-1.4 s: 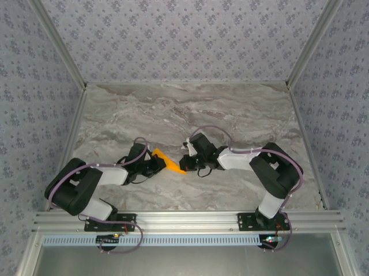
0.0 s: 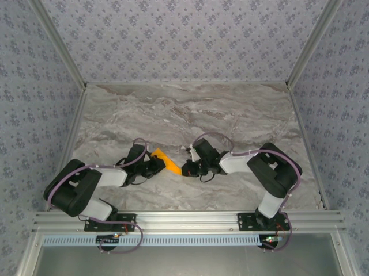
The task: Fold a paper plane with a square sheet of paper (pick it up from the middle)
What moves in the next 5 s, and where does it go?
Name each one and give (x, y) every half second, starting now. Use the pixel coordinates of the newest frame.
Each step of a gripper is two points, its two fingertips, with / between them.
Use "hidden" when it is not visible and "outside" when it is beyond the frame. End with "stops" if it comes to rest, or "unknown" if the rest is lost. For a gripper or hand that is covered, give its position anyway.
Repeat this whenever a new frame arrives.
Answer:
robot's left gripper: (165, 166)/(165, 165) (164, 166)/(165, 166) (164, 167)/(165, 166) (164, 167)/(165, 166) (168, 162)/(168, 162) (158, 161)/(159, 161) (138, 156)/(138, 155) (158, 160)/(158, 159) stops
robot's right gripper: (182, 174)/(182, 174) (180, 173)/(180, 173) (180, 172)/(180, 172) (176, 170)/(177, 170) (176, 170)/(177, 170) (177, 170)/(177, 170) (177, 170)/(177, 170) (177, 170)/(177, 170) (171, 165)/(172, 165) (167, 166)/(168, 166) (171, 170)/(171, 170)

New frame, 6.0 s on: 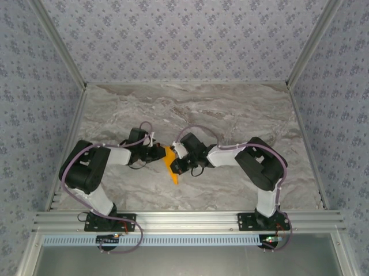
orange paper plane: (168, 160) (167, 160) (167, 160) (167, 160) (167, 160) (167, 160) (167, 159) (168, 157) (171, 153) (179, 149) (174, 158)
robot's left gripper: (166, 154)/(166, 154) (167, 154)/(167, 154) (166, 154)/(166, 154) (166, 154)/(166, 154) (166, 153)/(166, 153) (163, 149)/(169, 147) (161, 150)/(174, 149) (163, 154)/(167, 154) (165, 146)/(165, 146) (171, 146)/(171, 146) (162, 157)/(162, 157)
robot's right gripper: (171, 170)/(171, 170) (168, 168)/(168, 168) (167, 178)/(167, 177) (163, 173)/(163, 172) (165, 184)/(166, 184) (177, 164)/(184, 163) (200, 156)/(215, 159) (202, 157)/(218, 160) (204, 153)/(220, 157) (202, 147)/(216, 151) (176, 154)/(186, 155)

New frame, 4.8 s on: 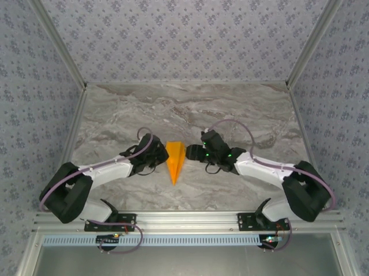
orange paper plane: (176, 158) (170, 159) (170, 160) (170, 160) (170, 161) (170, 161) (170, 163) (175, 163) (178, 160) (177, 161) (187, 145)
robot's left gripper: (166, 155)/(166, 154) (162, 156)/(162, 156) (159, 160)/(160, 160) (160, 159)/(160, 159) (161, 159)/(161, 159) (161, 159)/(161, 159) (146, 161)/(157, 153) (133, 166)/(150, 155) stops
robot's right gripper: (188, 152)/(199, 154) (167, 156)/(176, 157) (170, 161)/(182, 162) (169, 169)/(180, 171) (166, 171)/(178, 172) (168, 170)/(175, 170) (169, 170)/(177, 170) (178, 167)/(179, 167) (179, 165)/(183, 165) (179, 166)/(181, 166) (193, 133)/(194, 133)

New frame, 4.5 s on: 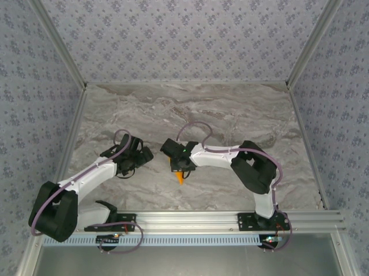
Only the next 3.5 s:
orange paper plane: (177, 161) (187, 145) (198, 130) (201, 126) stops
robot's left gripper: (131, 167)/(148, 156) (130, 166)/(148, 156) (131, 163)/(149, 154) (129, 149)/(147, 139) (101, 132)/(121, 122) (94, 145)/(114, 139) (103, 138)/(122, 135) (103, 134)/(123, 132)
robot's right gripper: (180, 166)/(181, 166) (193, 133)/(194, 133) (200, 132)/(203, 132) (197, 128)/(206, 128) (239, 106)/(261, 112) (256, 136)/(276, 142) (253, 131)/(273, 135) (249, 133)/(269, 135)

